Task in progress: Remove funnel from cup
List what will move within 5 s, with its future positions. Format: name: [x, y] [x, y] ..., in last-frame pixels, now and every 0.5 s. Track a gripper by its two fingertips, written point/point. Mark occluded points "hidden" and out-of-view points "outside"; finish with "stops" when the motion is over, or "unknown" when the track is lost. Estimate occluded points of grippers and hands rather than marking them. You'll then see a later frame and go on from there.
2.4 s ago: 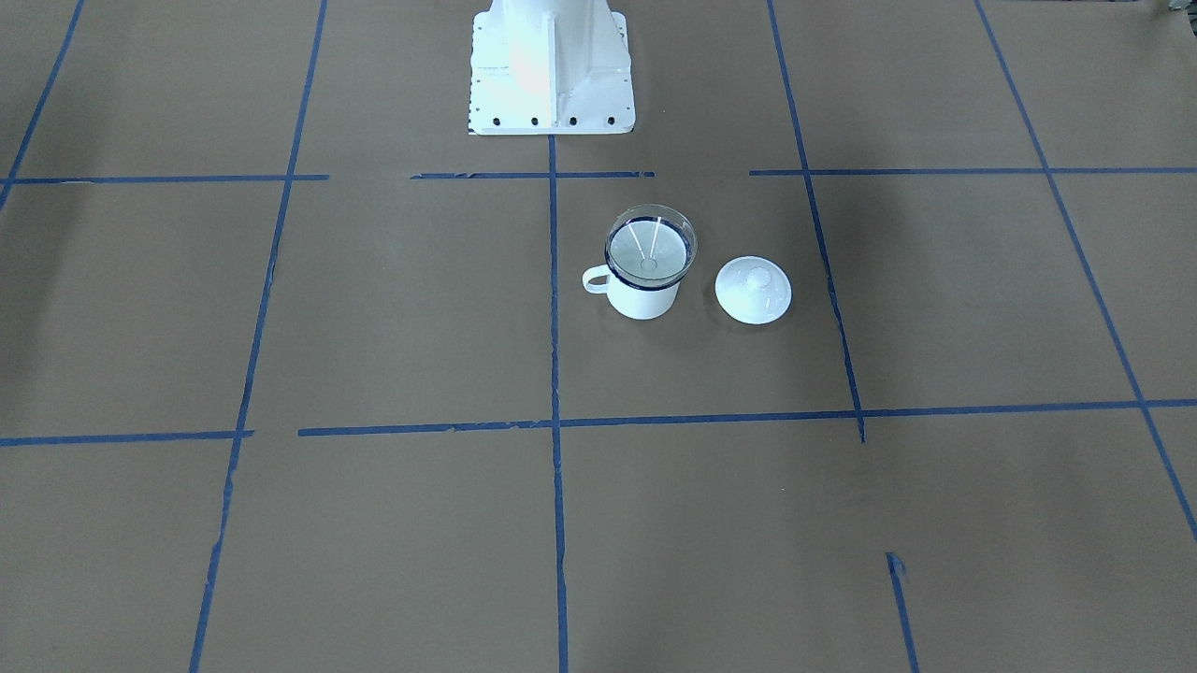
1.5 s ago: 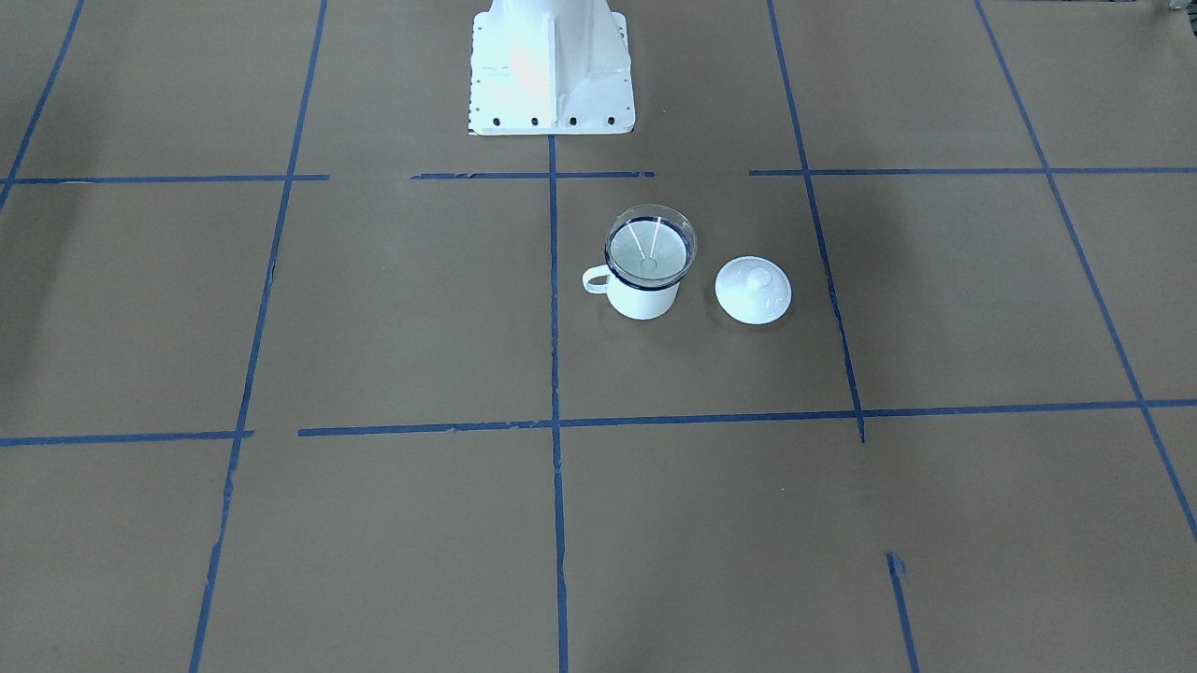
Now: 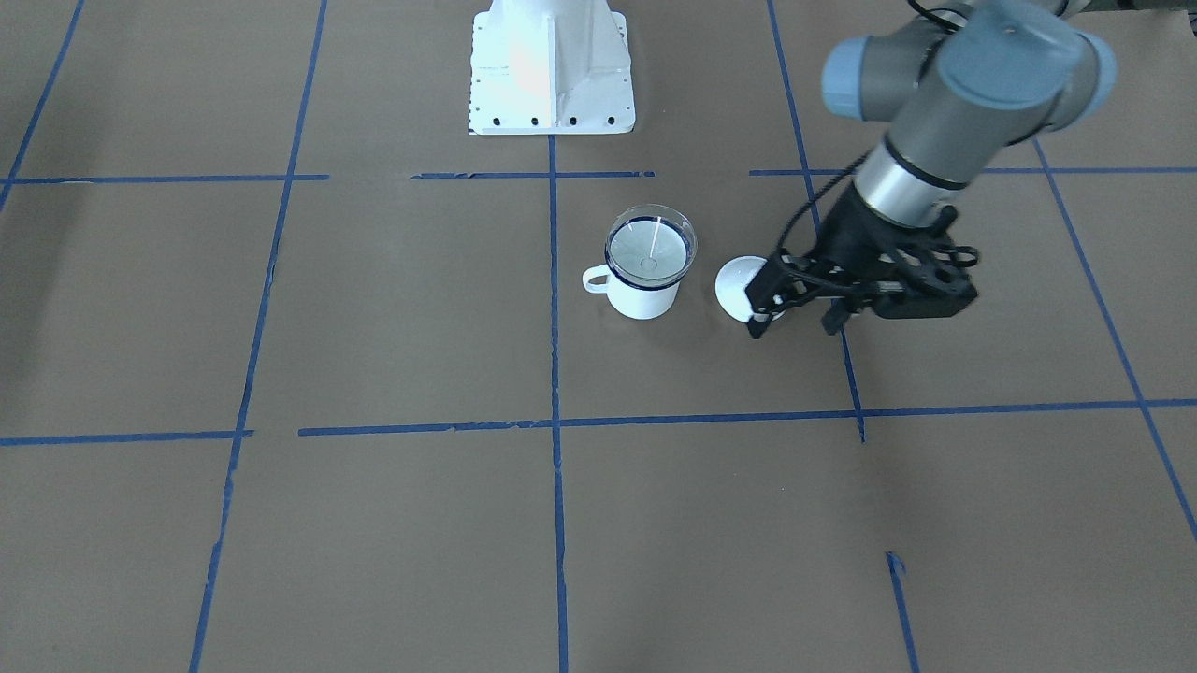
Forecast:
clear plastic funnel: [649, 252] [649, 252] [649, 252] [649, 252] [649, 252] [649, 252] [655, 245] [669, 227] [683, 208] [712, 320] [741, 434]
robot's left gripper: [825, 332]/[756, 334] [676, 273]/[607, 287] [650, 265]/[585, 280] [645, 262]/[586, 277] [632, 262]/[593, 272] [630, 259]/[592, 269] [618, 253]/[611, 255] [615, 223]/[613, 224] [634, 201]/[631, 201] [675, 274]/[673, 274] [760, 453]/[760, 454]

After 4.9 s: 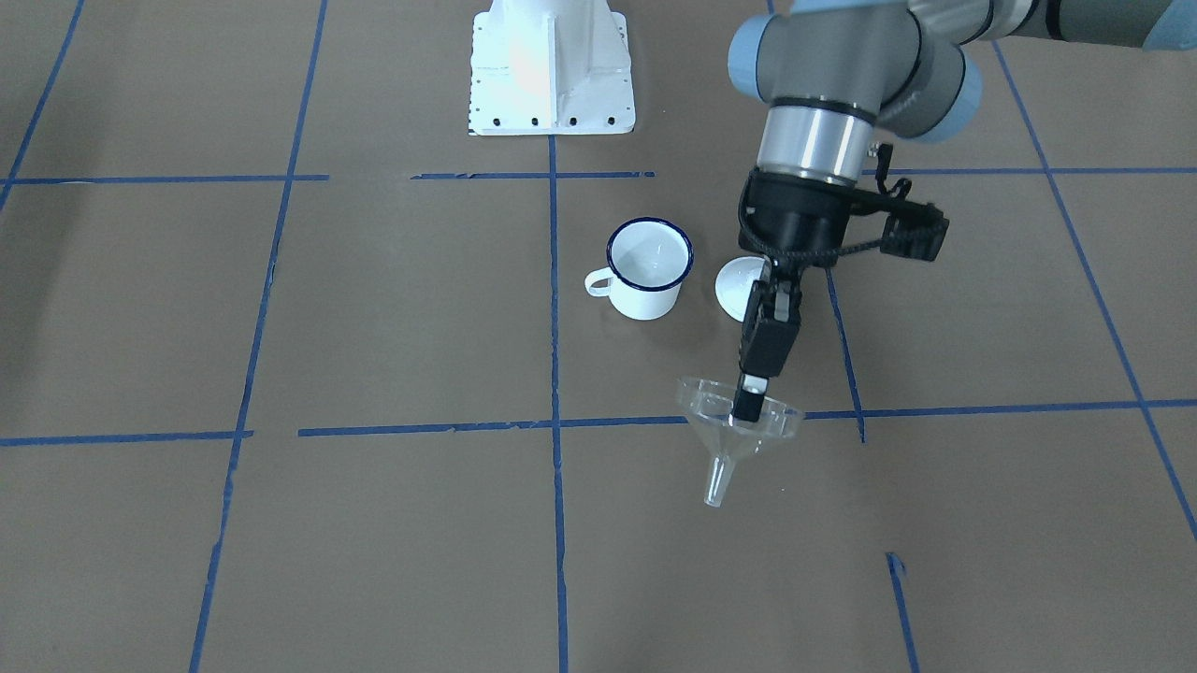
clear plastic funnel: [737, 426] [761, 467] [785, 508] [791, 517] stops
robot's left gripper: [745, 420]/[746, 421] [798, 522]/[799, 523] [799, 526]/[800, 527] [798, 524]/[798, 526] [801, 490]/[791, 516] [809, 431]/[762, 450] [829, 361]/[752, 367] [809, 267]/[737, 262] [794, 264]/[732, 273] [784, 270]/[724, 281] [792, 273]/[734, 282]

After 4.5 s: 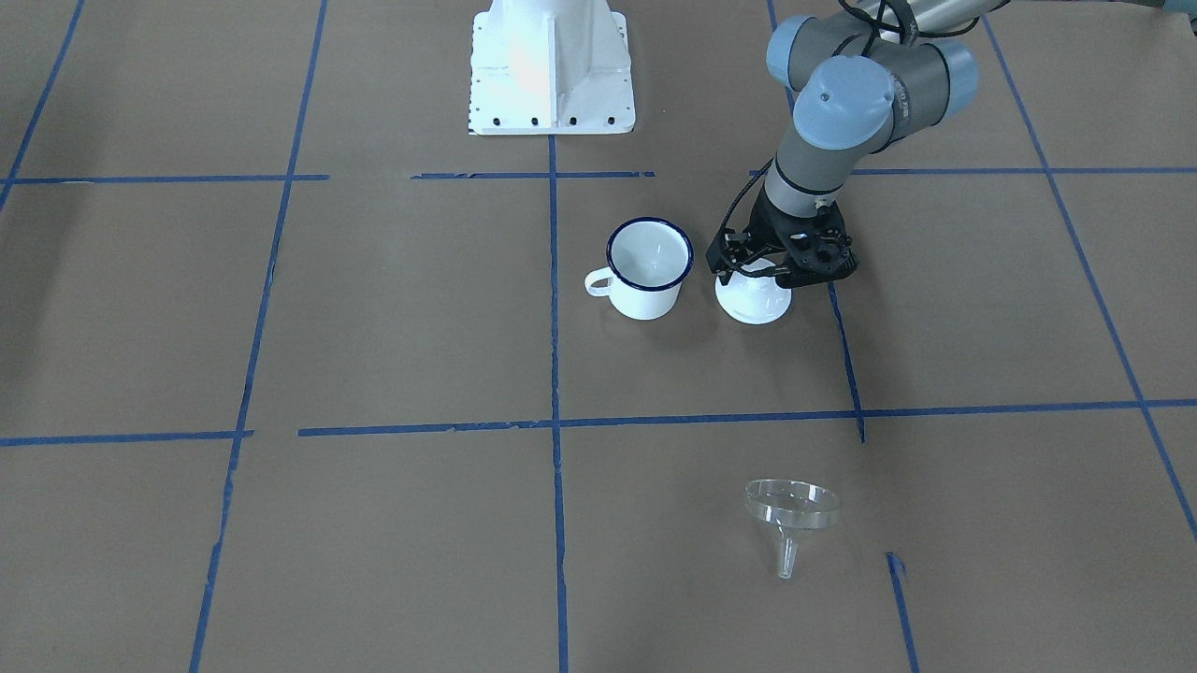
white round lid: [752, 290] [752, 290] [752, 290] [752, 290] [752, 290] [726, 273] [693, 253] [666, 240] [654, 248] stops
robot's left gripper: [784, 270]/[724, 281] [792, 273]/[734, 282] [787, 275]/[735, 282] [776, 277]/[739, 282] [766, 278]/[745, 281] [765, 265]/[743, 268] [727, 216]/[702, 222] [679, 222]/[654, 230] [668, 230]/[644, 238] stops

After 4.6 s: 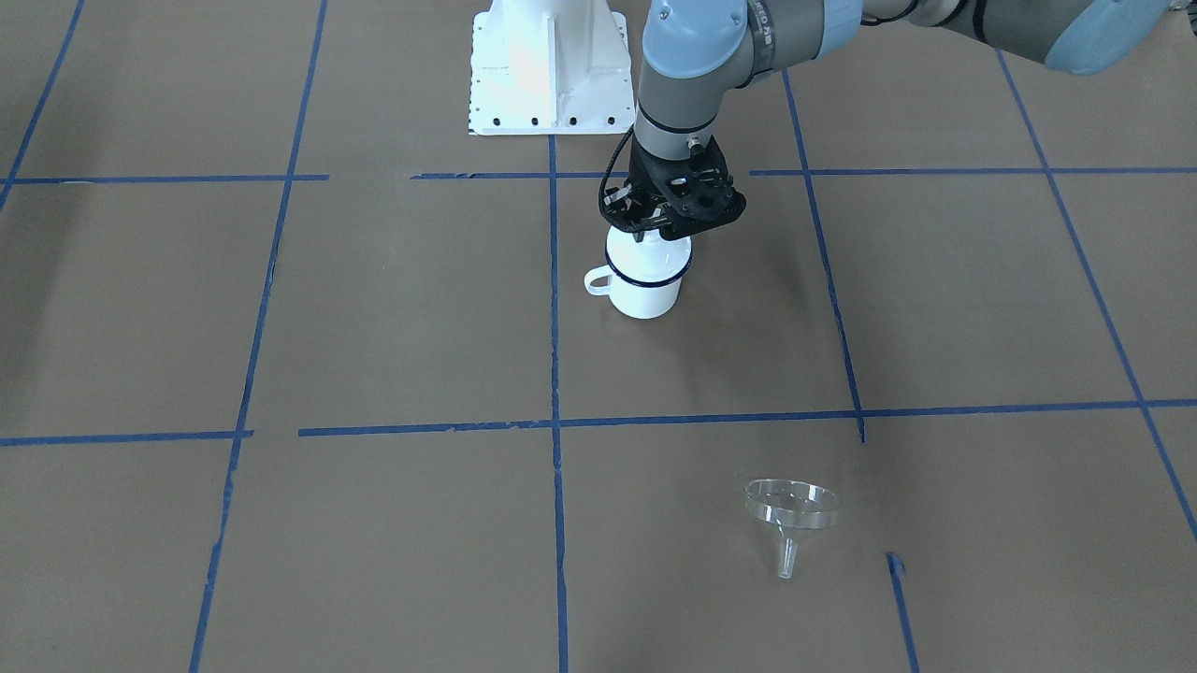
robot's left gripper: [661, 230]/[638, 238] [662, 231]/[639, 238] [667, 236]/[642, 244] [693, 231]/[631, 250] [781, 240]/[708, 246] [1061, 270]/[977, 265] outside outside outside stops

